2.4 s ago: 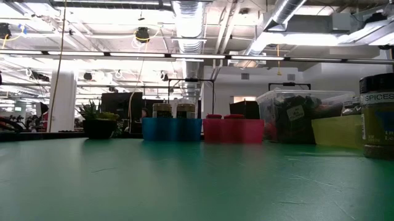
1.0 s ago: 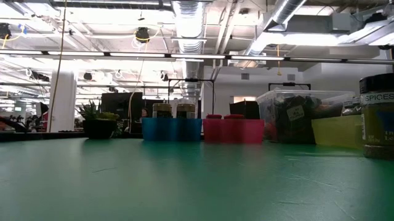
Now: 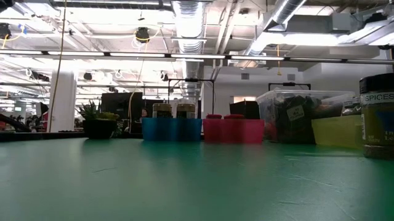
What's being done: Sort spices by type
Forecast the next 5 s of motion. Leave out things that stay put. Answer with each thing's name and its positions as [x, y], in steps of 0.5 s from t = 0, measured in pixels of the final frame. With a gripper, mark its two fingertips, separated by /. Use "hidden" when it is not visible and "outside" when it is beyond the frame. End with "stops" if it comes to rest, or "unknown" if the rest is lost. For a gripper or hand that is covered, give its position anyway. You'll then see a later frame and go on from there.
robot's right gripper: outside outside outside outside outside outside outside outside outside outside/[338, 16] [393, 25]/[351, 42]

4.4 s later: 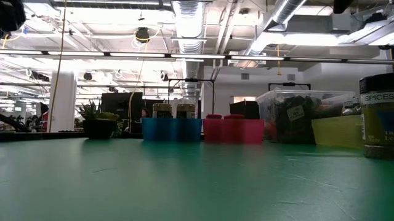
black-lidded spice jar with green label: [383, 116] [383, 116] [383, 116] [373, 106] [349, 82] [325, 57] [325, 70] [342, 109] [355, 140] [350, 140] [338, 140]
robot's left gripper: outside outside outside outside outside [7, 36]/outside [71, 19]/outside outside outside outside outside
robot's right gripper: outside/[337, 15] [391, 22]/[349, 39] outside/[348, 63] outside/[362, 89] outside/[368, 97] [350, 41]/[334, 56] [275, 40]/[277, 47] [326, 56]/[322, 64] [362, 104]/[353, 113] [363, 134]/[357, 140] [342, 134]/[344, 138]

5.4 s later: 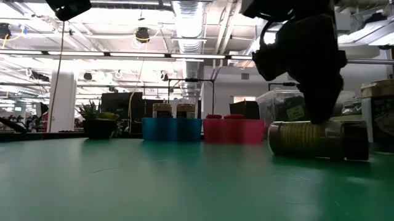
black-lidded spice jar with green label: [318, 140] [322, 140] [322, 139] [317, 138] [259, 74] [177, 14] [158, 2] [157, 2] [153, 1] [148, 1] [144, 1]
robot's right gripper: [317, 121]/[321, 126] [346, 114]/[347, 119] [357, 141]/[354, 142] [348, 141]/[342, 141] [298, 73]/[306, 94] outside outside outside outside outside outside

